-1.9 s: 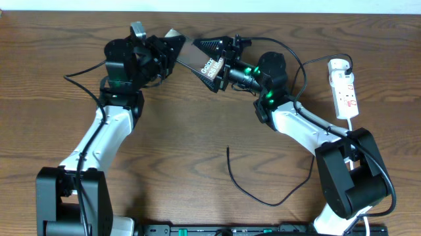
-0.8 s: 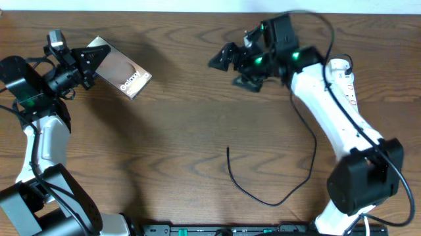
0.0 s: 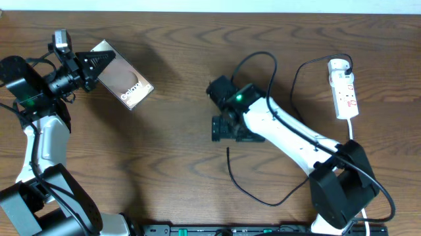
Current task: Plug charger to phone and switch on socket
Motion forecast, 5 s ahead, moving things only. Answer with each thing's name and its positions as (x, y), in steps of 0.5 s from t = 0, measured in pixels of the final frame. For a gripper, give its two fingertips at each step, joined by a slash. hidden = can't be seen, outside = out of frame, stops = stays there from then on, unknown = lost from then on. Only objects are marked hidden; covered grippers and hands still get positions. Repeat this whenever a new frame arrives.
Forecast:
Galaxy phone: (121, 75) (121, 75) (121, 75) (121, 75) (121, 75) (121, 76) (123, 76) (140, 77) (155, 75) stops
black charging cable: (314, 141) (314, 141) (314, 141) (314, 141) (314, 141) (310, 138) (304, 136) (295, 139) (288, 136) stops
robot's left gripper: (114, 55)/(114, 54) (114, 55)/(114, 54) (114, 55)/(114, 54) (114, 55)/(114, 54) (114, 55)/(114, 54) (114, 56)/(114, 55) (115, 56)/(114, 55) (135, 56)/(135, 56) (152, 53)/(152, 53) stops
robot's right gripper: (220, 137)/(251, 139) (215, 154)/(243, 156) (217, 157)/(239, 159) (225, 158)/(231, 159) (228, 158)/(228, 158) (223, 117)/(223, 117) (208, 115)/(208, 115) (190, 137)/(190, 137) (183, 125)/(183, 125) (182, 124)/(182, 124) (183, 121)/(183, 121)

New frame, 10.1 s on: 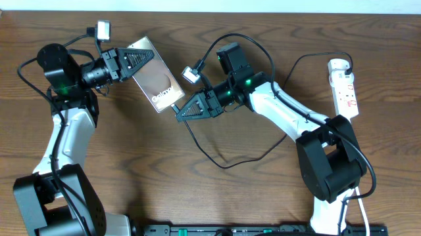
Galaxy phone: (155, 75) (155, 75) (152, 75) (148, 75) (145, 75) (141, 98) (137, 122) (142, 133) (146, 137) (146, 139) (147, 142)
robot's left gripper: (152, 54)/(152, 54) (153, 53)/(153, 53) (157, 51)/(157, 51) (165, 58)/(165, 57) (141, 54)/(141, 53) (138, 100)/(138, 99) (131, 112)/(132, 111) (137, 125)/(138, 124) (140, 124)/(141, 123) (141, 130)/(141, 129) (141, 132)/(142, 131)
robot's right gripper: (178, 117)/(178, 117) (177, 117)/(177, 117) (178, 114)/(178, 114) (183, 111)/(178, 108) (191, 101)/(187, 99) (204, 82)/(211, 87) (226, 91)/(252, 96) (236, 82)/(265, 85) (240, 83)/(269, 86) stops

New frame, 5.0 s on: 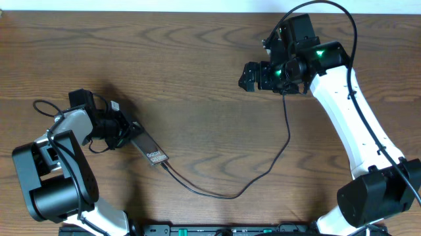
Galaxy phone: (147, 142) (155, 140) stops
robot's left gripper: (141, 132)/(142, 131) (140, 136)/(146, 126) (138, 139)/(149, 125) (117, 137)/(136, 119) (105, 99)/(128, 87) (109, 95)/(133, 85) stops
robot's right gripper: (241, 83)/(270, 86) (241, 84)/(271, 87) (241, 84)/(271, 87) (245, 86)/(275, 89) (297, 57)/(329, 65) (400, 55)/outside (359, 77)/(380, 87) (339, 74)/(362, 80) (335, 79)/(357, 85) (332, 75)/(352, 83) (329, 76)/(349, 84)

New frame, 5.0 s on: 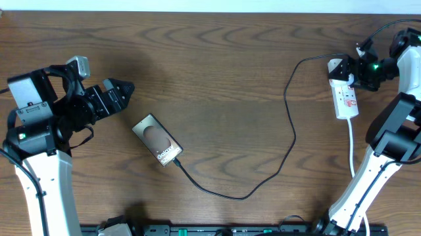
robot's left gripper: (110, 95)/(133, 85) (110, 96)/(133, 86) (110, 96)/(133, 86) (109, 96)/(132, 87) (107, 97)/(131, 87) (107, 97)/(131, 87) (107, 97)/(131, 87) (101, 99)/(135, 94) (80, 111)/(118, 106) (88, 130)/(123, 123) (98, 143)/(130, 136)
robot's right gripper: (329, 76)/(349, 84) (327, 77)/(348, 84) (327, 79)/(346, 85) (325, 82)/(345, 91) (382, 48)/(418, 66) (405, 39)/outside stops

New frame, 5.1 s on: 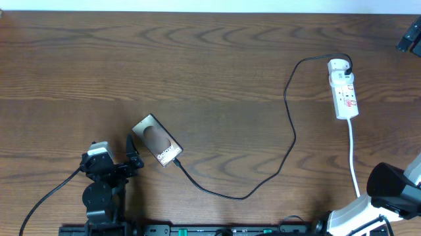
robot's right gripper: (405, 40)/outside (405, 40)/outside (405, 40)/outside (403, 44)/outside (330, 18)/(363, 28) (303, 69)/(339, 72) (308, 114)/(343, 116) (304, 135)/(337, 138) (308, 133)/(345, 134) stops

